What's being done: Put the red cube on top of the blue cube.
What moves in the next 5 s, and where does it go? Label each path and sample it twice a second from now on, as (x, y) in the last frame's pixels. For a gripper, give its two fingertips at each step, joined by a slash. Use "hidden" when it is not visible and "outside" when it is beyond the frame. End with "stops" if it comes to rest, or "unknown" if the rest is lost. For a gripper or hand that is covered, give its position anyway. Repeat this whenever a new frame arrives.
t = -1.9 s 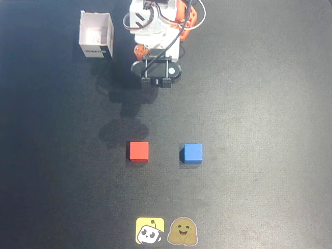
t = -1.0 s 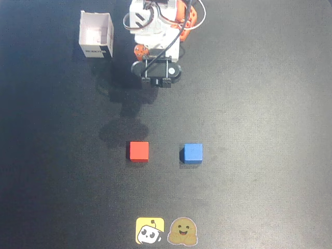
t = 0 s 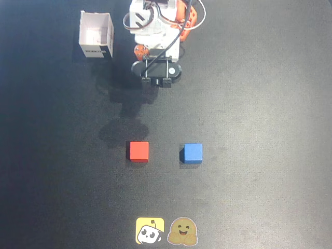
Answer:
gripper: (153, 87)/(153, 87) (153, 87)/(153, 87) (153, 90)/(153, 90) (148, 112)/(148, 112) (131, 134)/(132, 133) (138, 144)/(149, 125) (143, 153)/(156, 130) (145, 162)/(158, 138) (148, 165)/(159, 142) (148, 167)/(153, 155) (148, 163)/(153, 152)

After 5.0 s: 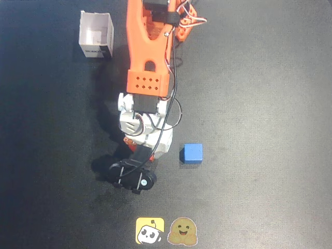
red cube: (145, 151) (147, 150) (157, 150) (171, 151) (184, 152) (192, 153) (191, 153) (194, 151) (194, 150) stops
gripper: (148, 163)/(153, 152) (148, 165)/(153, 154) (158, 166)/(162, 155) (182, 168)/(185, 156) (196, 170)/(196, 158) (197, 178)/(198, 167) (194, 183)/(196, 171) (196, 165)/(197, 154) (199, 163)/(199, 152) (199, 162)/(199, 150) (199, 162)/(199, 150)

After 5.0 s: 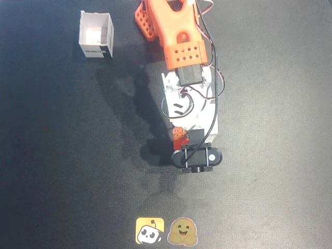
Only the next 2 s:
gripper: (199, 162)/(199, 150) (200, 162)/(200, 147) (200, 148)/(200, 136) (167, 115)/(167, 115) (161, 98)/(161, 98)

